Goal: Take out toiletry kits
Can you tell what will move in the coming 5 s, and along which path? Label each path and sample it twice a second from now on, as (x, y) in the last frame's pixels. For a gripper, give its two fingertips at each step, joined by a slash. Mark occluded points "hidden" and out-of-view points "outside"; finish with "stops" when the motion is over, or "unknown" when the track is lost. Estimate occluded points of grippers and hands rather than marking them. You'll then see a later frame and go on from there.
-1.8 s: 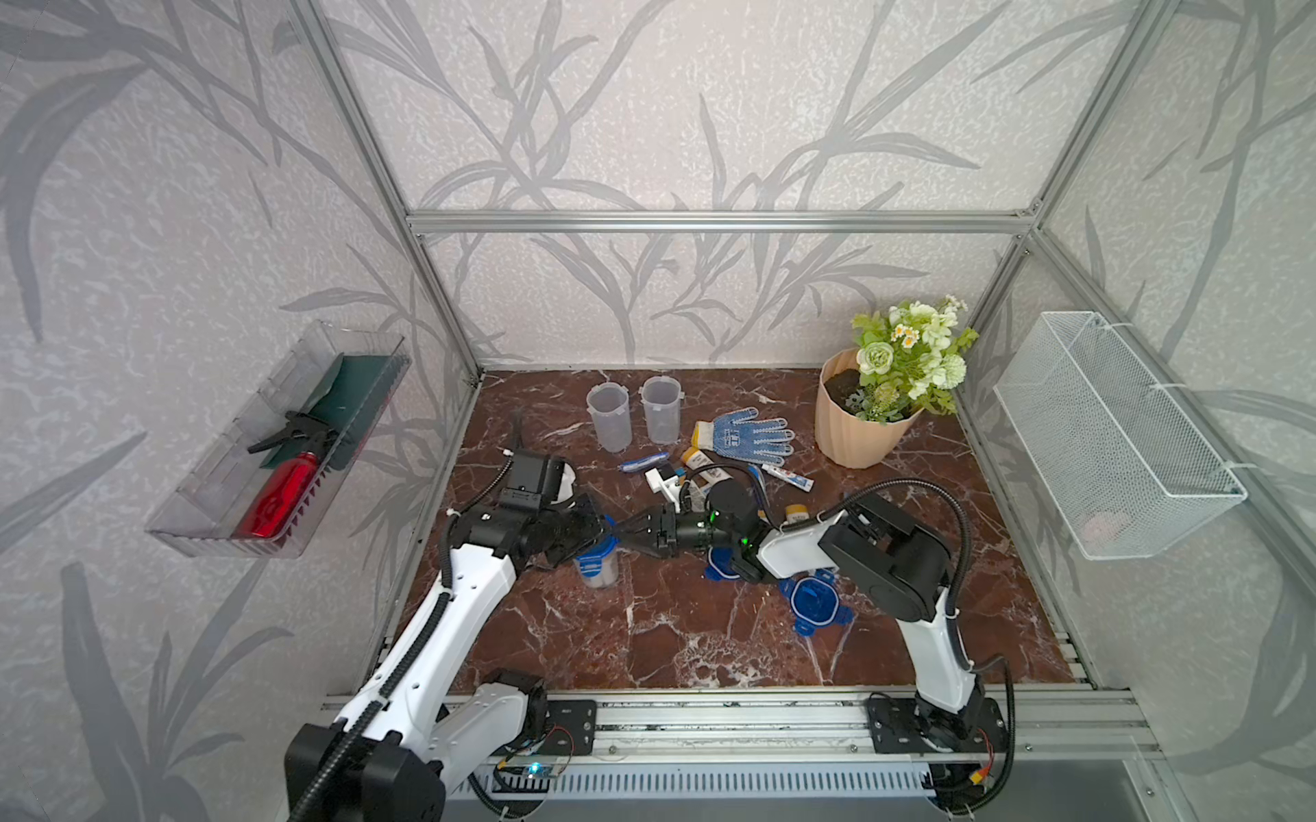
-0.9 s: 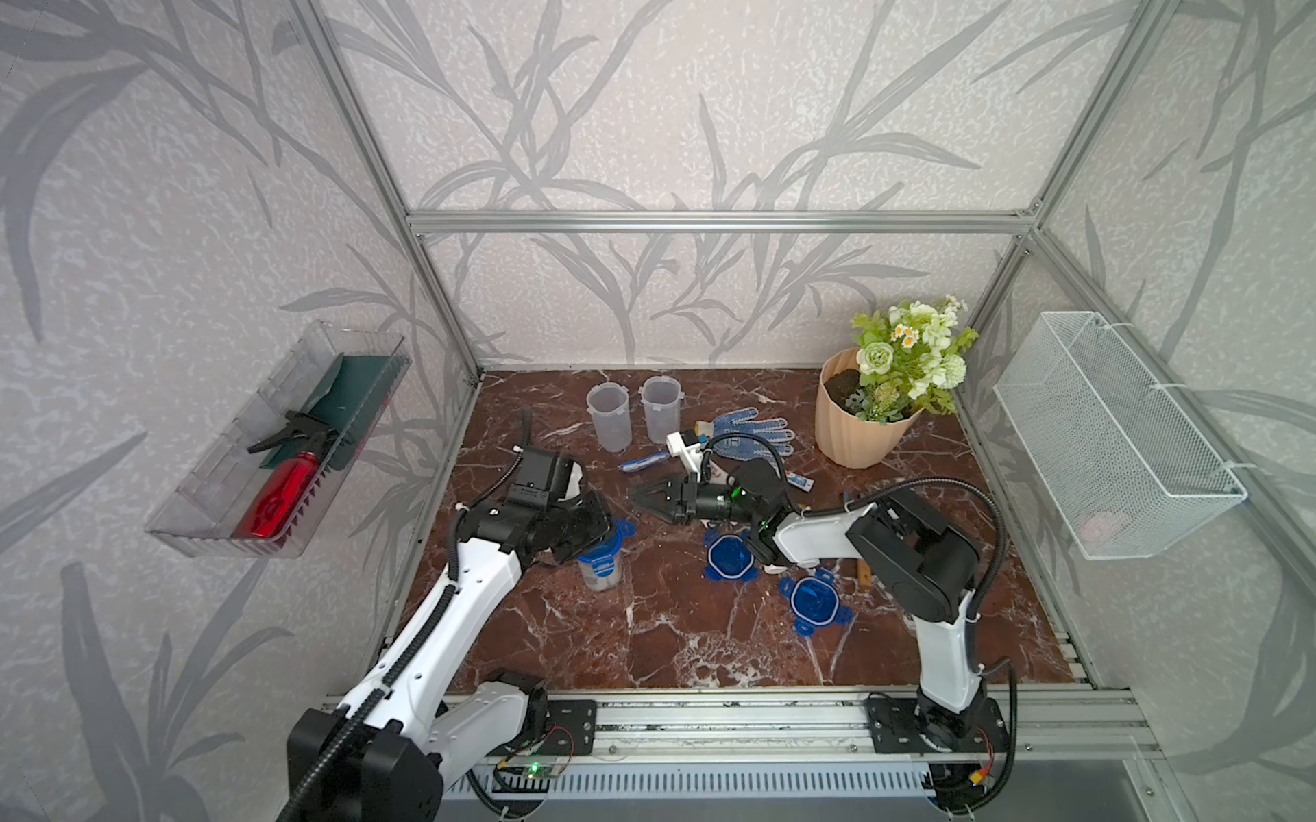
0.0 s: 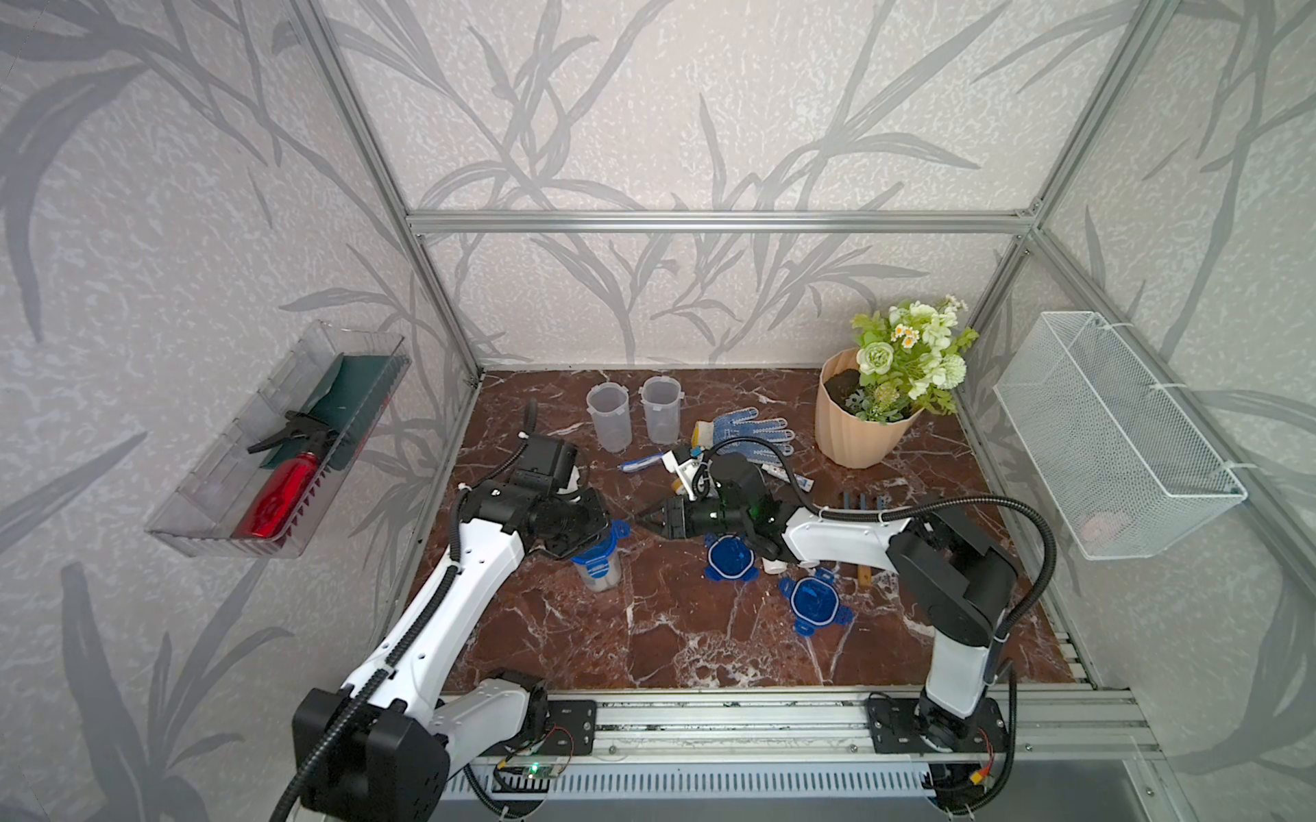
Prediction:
blue clip lid: (596, 545) (589, 545) (586, 545) (583, 546) (580, 548) (580, 549) (639, 535) (686, 563) (682, 573) stops
clear plastic container: (596, 559) (594, 557) (594, 557) (593, 556) (592, 555) (592, 553) (592, 551) (592, 551) (592, 551) (604, 543) (618, 521)
white bottle with yellow cap: (598, 567) (598, 567) (598, 567) (597, 565) (596, 563) (595, 562) (594, 559) (594, 559) (594, 559) (605, 551) (618, 529)
white bottle with yellow cap: hidden hidden hidden hidden (602, 553) (602, 553) (600, 549) (600, 549) (600, 549) (609, 541) (623, 517)
small blue and white toothpaste tube: hidden hidden hidden hidden hidden hidden (582, 549) (582, 549) (582, 549) (592, 543) (607, 519)
robot's left gripper: (608, 530)/(609, 530) (610, 509)/(611, 509) (613, 507)/(613, 507) (612, 507)/(612, 507) (605, 499)/(605, 499) (587, 491)/(587, 491) (564, 503)/(578, 493) (546, 526)/(573, 509) (557, 533)/(573, 523) (577, 545)/(577, 545) (586, 527)/(586, 527)
robot's right gripper: (636, 519)/(645, 518) (613, 526)/(625, 523) (613, 528)/(620, 527) (612, 518)/(613, 518) (602, 518)/(602, 518) (575, 533)/(576, 533) (652, 507)/(652, 507) (667, 573)/(667, 572) (646, 584)/(663, 569) (636, 561)/(658, 543) (633, 564)/(656, 514)

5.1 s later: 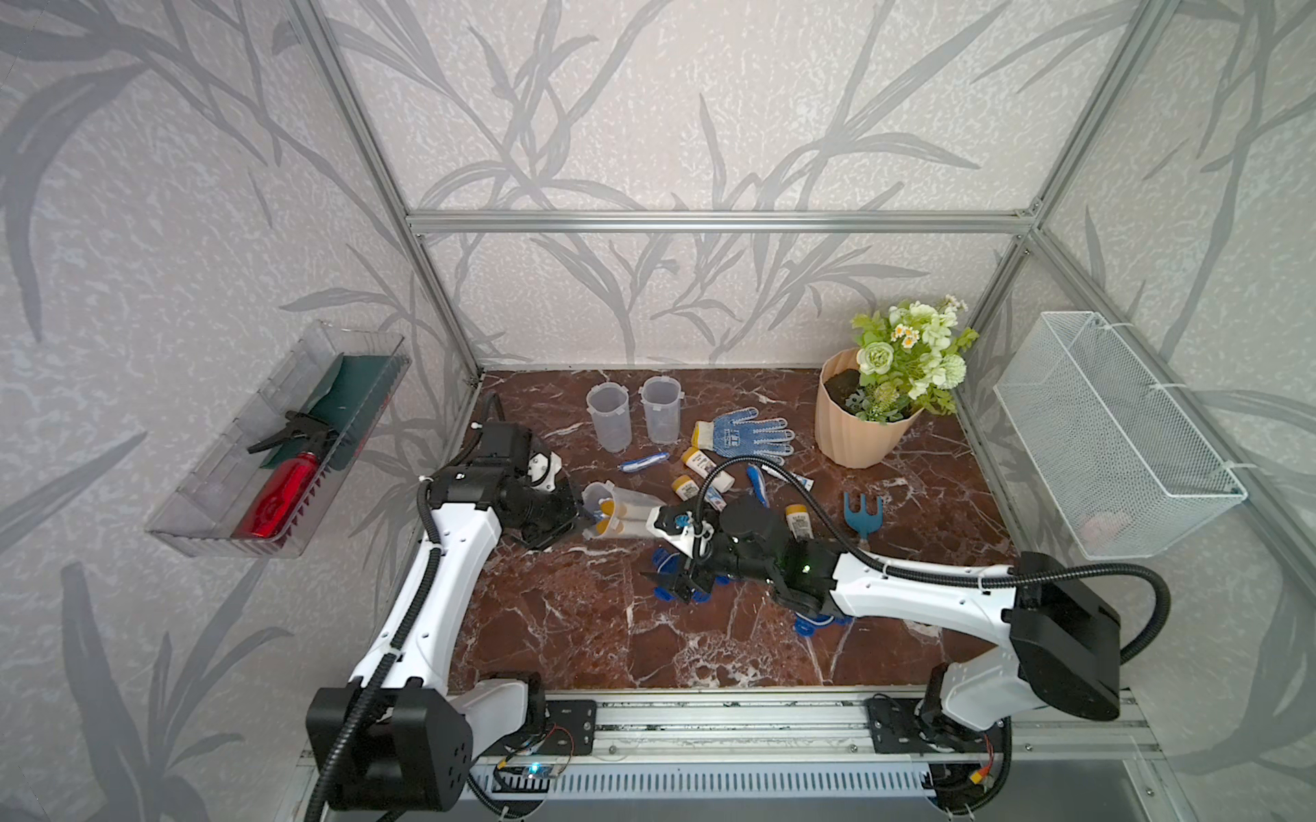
clear plastic container: (621, 514) (640, 507) (641, 502) (686, 485) (707, 485) (720, 488) (724, 487) (731, 479) (710, 474) (669, 482) (642, 492)
small blue and white toothpaste tube: (611, 512) (628, 505) (633, 500) hidden hidden hidden hidden (728, 503) (730, 503) hidden hidden
robot's left gripper: (593, 521)/(594, 521) (615, 517)/(616, 517) (621, 515)/(621, 515) (606, 526)/(628, 506) (590, 531)/(621, 507) (589, 531)/(620, 506) (588, 534)/(622, 506) (590, 534)/(623, 505) (590, 529)/(624, 499) (597, 499)/(627, 470) (622, 480)/(630, 468)
robot's right gripper: (643, 571)/(663, 515) (641, 544)/(661, 489) (637, 520)/(653, 484) (686, 510)/(703, 478) (739, 503)/(752, 472) (752, 511)/(759, 479) (754, 518)/(761, 487) (769, 513)/(782, 481) (711, 500)/(729, 470) (663, 517)/(675, 486) (640, 534)/(648, 501)

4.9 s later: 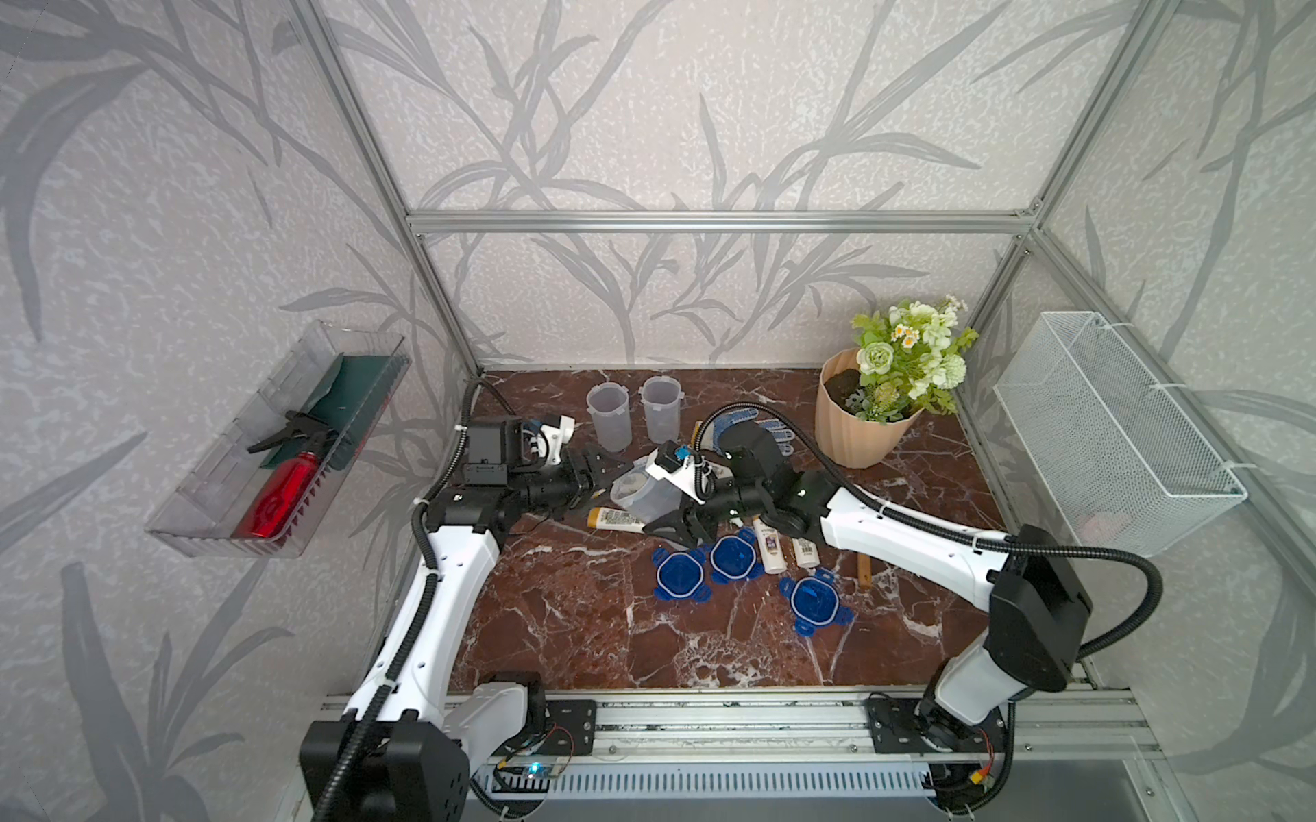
clear plastic container: (646, 491) (630, 495) (618, 503) (616, 521) (658, 562) (708, 590) (739, 606) stops
robot's left gripper: (616, 485)/(631, 465) (613, 481)/(620, 474) (614, 501)/(615, 501) (593, 508)/(594, 508) (644, 557)/(646, 557) (712, 573)/(713, 574) (718, 584)/(733, 591) (707, 567)/(747, 584) (667, 509)/(726, 526) (532, 499)/(594, 497) (507, 498)/(560, 491)
robot's right gripper: (644, 531)/(652, 499) (629, 530)/(636, 497) (617, 530)/(624, 482) (688, 524)/(709, 476) (728, 499)/(765, 460) (784, 475)/(830, 461) (793, 479)/(839, 467) (795, 480)/(841, 469) (798, 480)/(845, 469) (811, 493)/(861, 482) (835, 493)/(888, 486)

